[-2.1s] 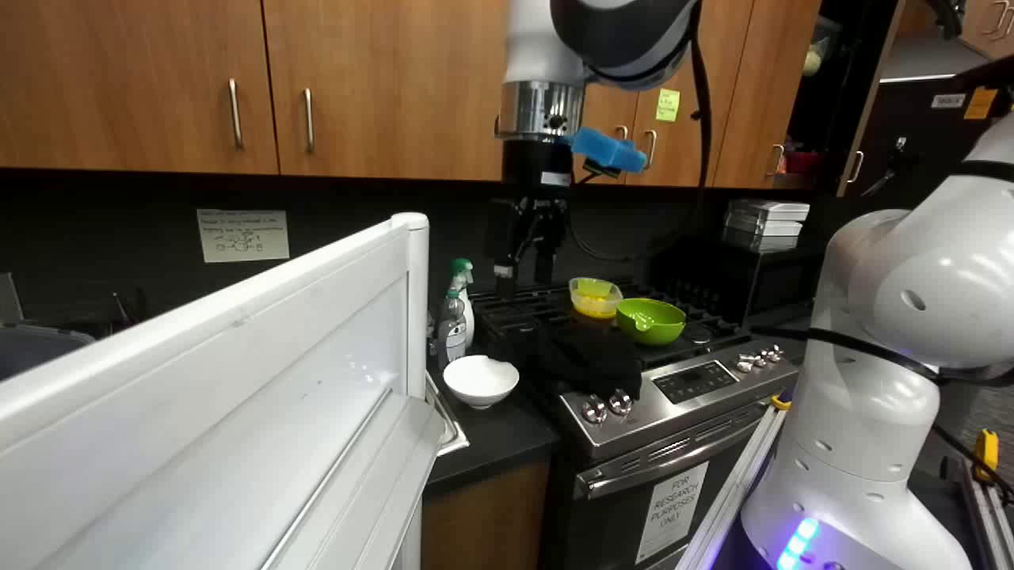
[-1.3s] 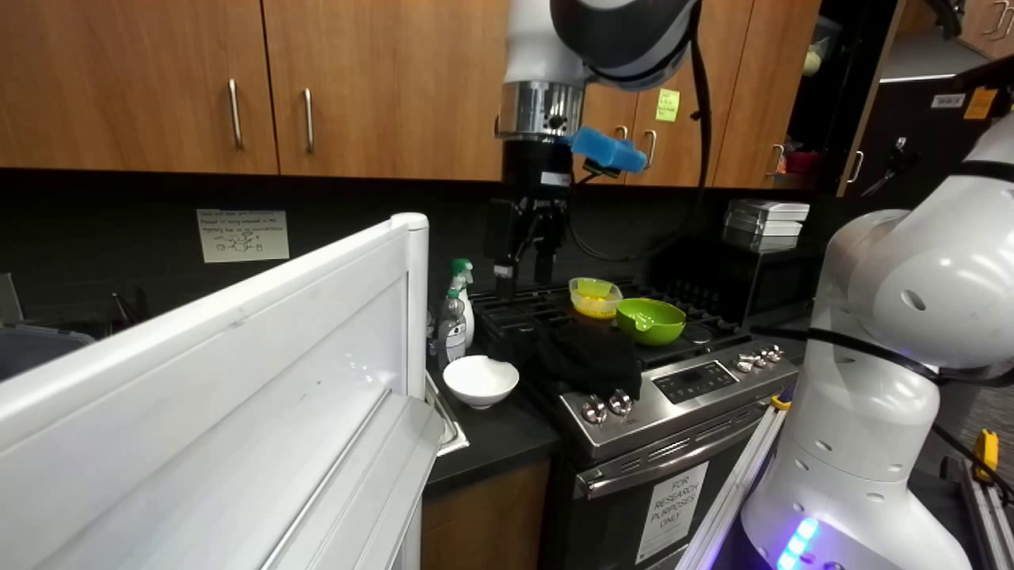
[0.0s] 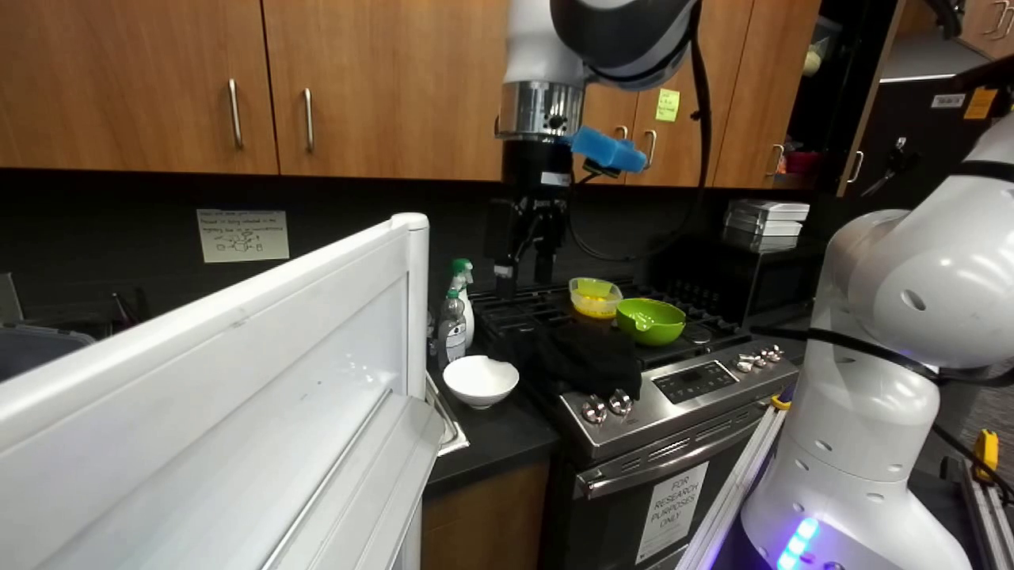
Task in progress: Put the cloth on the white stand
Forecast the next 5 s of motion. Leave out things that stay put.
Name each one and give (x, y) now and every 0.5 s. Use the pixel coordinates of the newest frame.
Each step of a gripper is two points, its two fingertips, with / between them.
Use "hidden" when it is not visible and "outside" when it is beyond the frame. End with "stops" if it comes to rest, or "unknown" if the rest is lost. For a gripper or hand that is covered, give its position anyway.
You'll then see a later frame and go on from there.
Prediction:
white fridge door (stand): (250, 427) (248, 427) (209, 413) (203, 412) (204, 412) (209, 414) (212, 416) stops
gripper: (539, 283)/(505, 297) (501, 295)/(466, 313) (411, 314)/(362, 335) (403, 313)/(352, 334) (406, 315)/(356, 337) (447, 330)/(399, 356) (491, 320)/(447, 340) (538, 319)/(496, 331) (557, 324)/(516, 335) (560, 317)/(519, 327) (578, 303)/(539, 313)

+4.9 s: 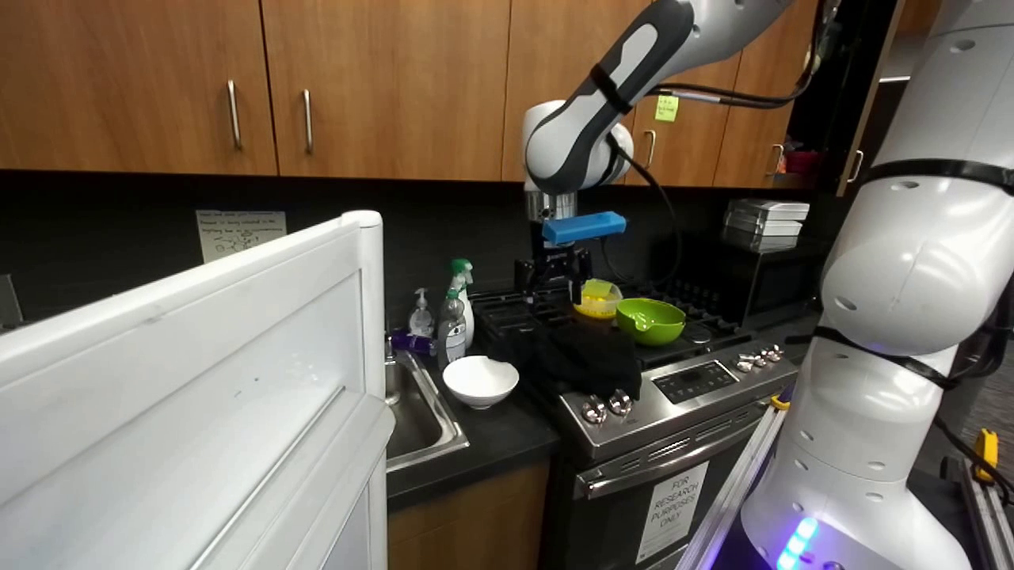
gripper: (575, 304)/(535, 315) (575, 308)/(537, 317) (585, 312)/(552, 323) (589, 315)/(556, 325) (589, 315)/(555, 324) (591, 327)/(558, 336) (590, 339)/(558, 348) (590, 341)/(559, 351) (588, 362)/(562, 370) (585, 366)/(561, 374) (578, 371)/(570, 373)

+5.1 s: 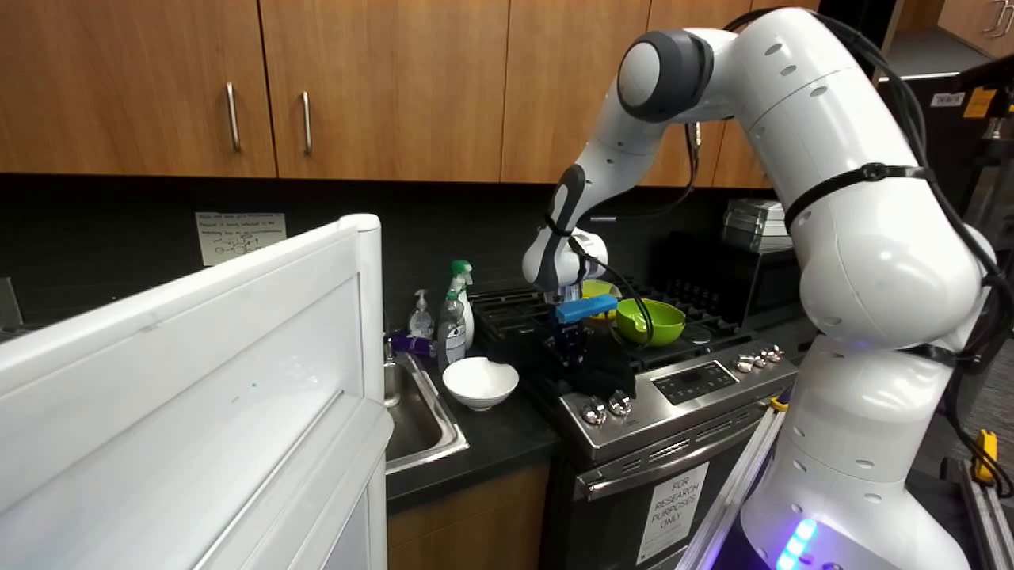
black cloth: (578, 361) (577, 360) (574, 352) (566, 342) (564, 339) (554, 335) (525, 308) (511, 287) (508, 280) (514, 278) (513, 273)
gripper: (578, 371)/(572, 373) (581, 360)/(577, 361) (579, 340)/(576, 342) (575, 319)/(572, 320) (577, 316)/(574, 318) (566, 312)/(564, 313) (545, 264)/(542, 265) (530, 229)/(528, 231) (524, 222)/(522, 224) stops

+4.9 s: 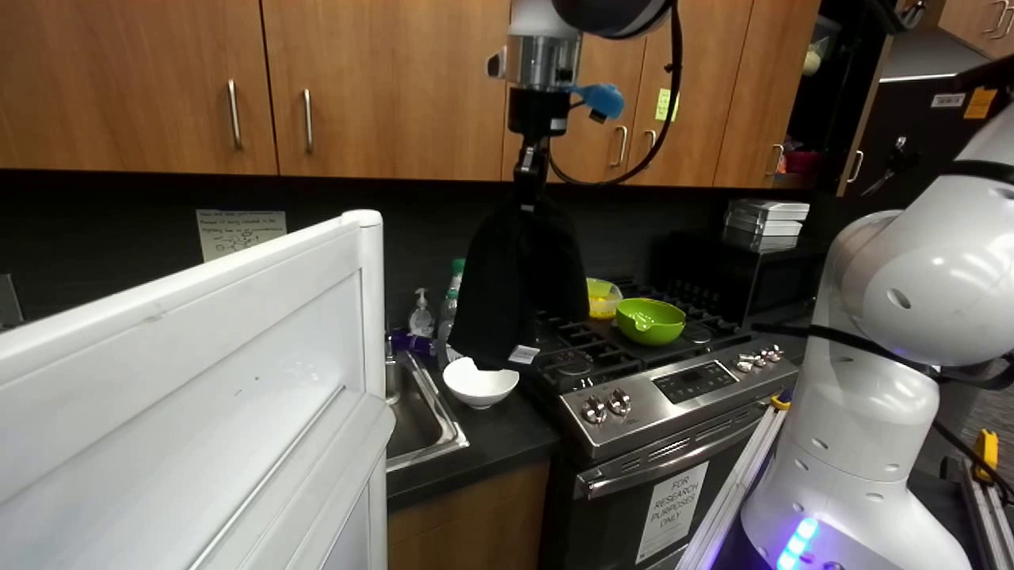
black cloth: (517, 280) (491, 227) (466, 173) (440, 124) (418, 139) (392, 167) (359, 179) (320, 205) (269, 225) (195, 195) (216, 232)
gripper: (527, 225)/(526, 227) (500, 160)/(501, 162) (491, 91)/(493, 92) (457, 19)/(459, 20) (410, 44)/(414, 45) (365, 64)/(370, 66) (312, 52)/(317, 54) (245, 90)/(250, 93) (169, 116)/(176, 119) (77, 4)/(82, 8) (59, 9)/(76, 22)

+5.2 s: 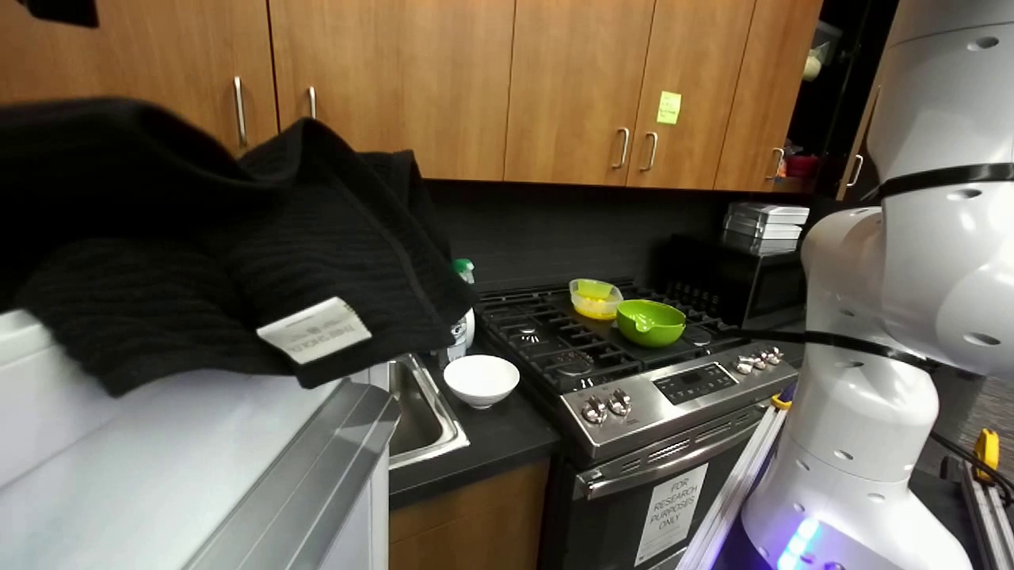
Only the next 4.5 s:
black cloth: (227, 249) (239, 254) (252, 259) stops
gripper: (58, 9)/(75, 21) (58, 9)/(75, 21) (58, 9)/(75, 21) (58, 9)/(75, 21) (75, 14)/(103, 34) (133, 54)/(161, 80) (257, 109)/(269, 137) (240, 96)/(266, 128) outside (295, 28)/(307, 49)

